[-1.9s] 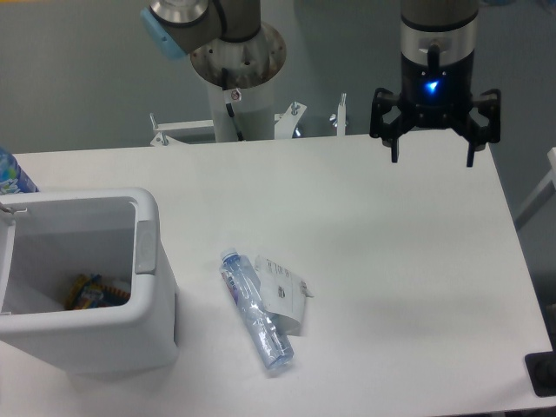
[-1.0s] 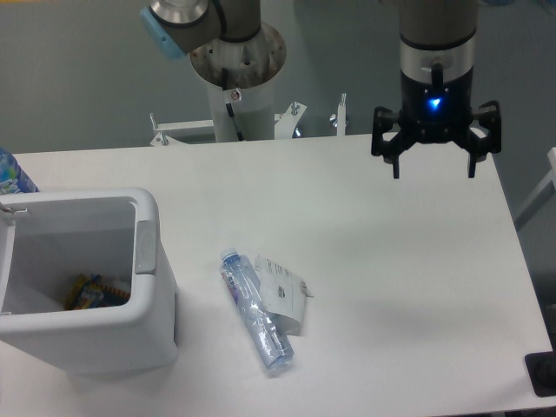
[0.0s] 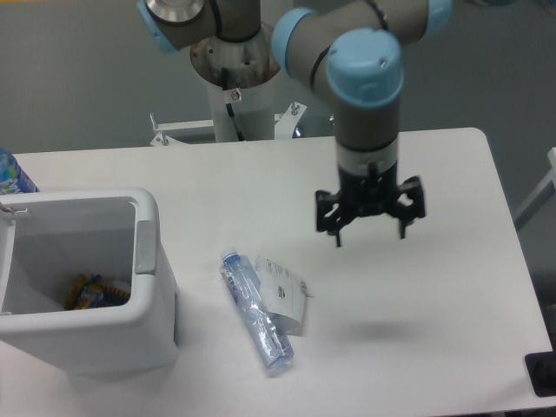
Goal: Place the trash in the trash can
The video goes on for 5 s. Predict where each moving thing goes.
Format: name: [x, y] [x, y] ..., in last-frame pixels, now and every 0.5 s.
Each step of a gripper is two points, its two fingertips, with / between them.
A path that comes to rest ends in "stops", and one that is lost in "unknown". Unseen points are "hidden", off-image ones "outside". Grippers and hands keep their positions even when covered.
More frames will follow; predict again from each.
white plastic wrapper: [283, 294] [283, 294] [283, 294] [283, 294] [286, 297] [294, 302] [291, 296] [304, 293] [267, 286] [160, 278] [41, 268]
gripper: [400, 233]/[342, 242] [344, 272]/[291, 277] [310, 294]/[259, 299] [295, 301]/[248, 306] [284, 303]/[262, 306] [280, 298]/[280, 298] [297, 286]/[297, 286] [325, 277]/[325, 277] [293, 256]/[293, 256] [145, 239]/[145, 239] [47, 228]/[47, 228]

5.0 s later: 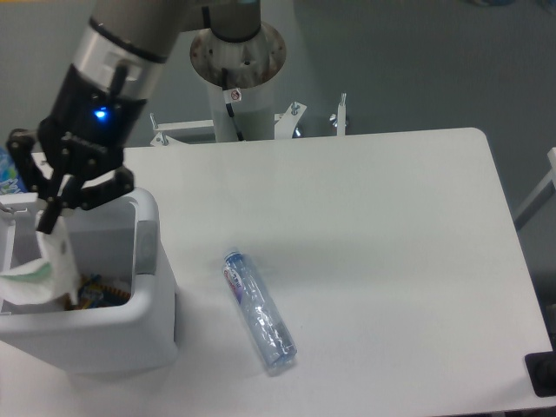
white plastic wrapper: [41, 268] [74, 280] [102, 284] stops
gripper: [47, 228]/[47, 228] [50, 240]/[20, 230] [147, 246]/[67, 226] [255, 272]/[182, 271] [326, 315]/[266, 330] [329, 329]/[279, 347] [308, 343]/[260, 360] [300, 345]/[254, 361] [304, 342]/[259, 358] [296, 343]/[263, 355] [294, 339]/[264, 349]

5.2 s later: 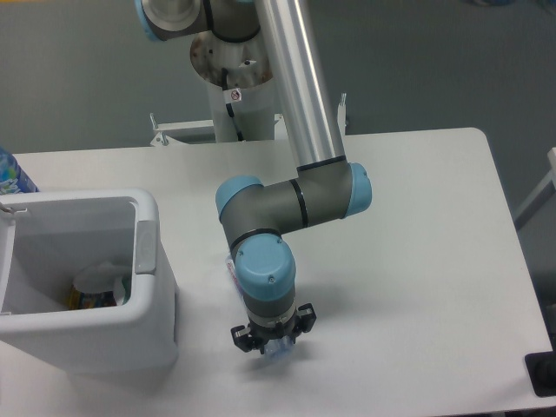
clear plastic bottle: [259, 305] [260, 304] [282, 308] [303, 307] [258, 292] [162, 271] [131, 271] [117, 277] [104, 282] stops
gripper: [293, 339]/[264, 349] [294, 340]/[266, 349] [322, 341]/[290, 350] [362, 347]/[323, 354] [342, 317]/[290, 317] [199, 309]/[143, 301] [105, 306]/[50, 294] [68, 318]/[14, 304] [85, 314]/outside [177, 311]/[83, 300] [325, 284]/[235, 295]

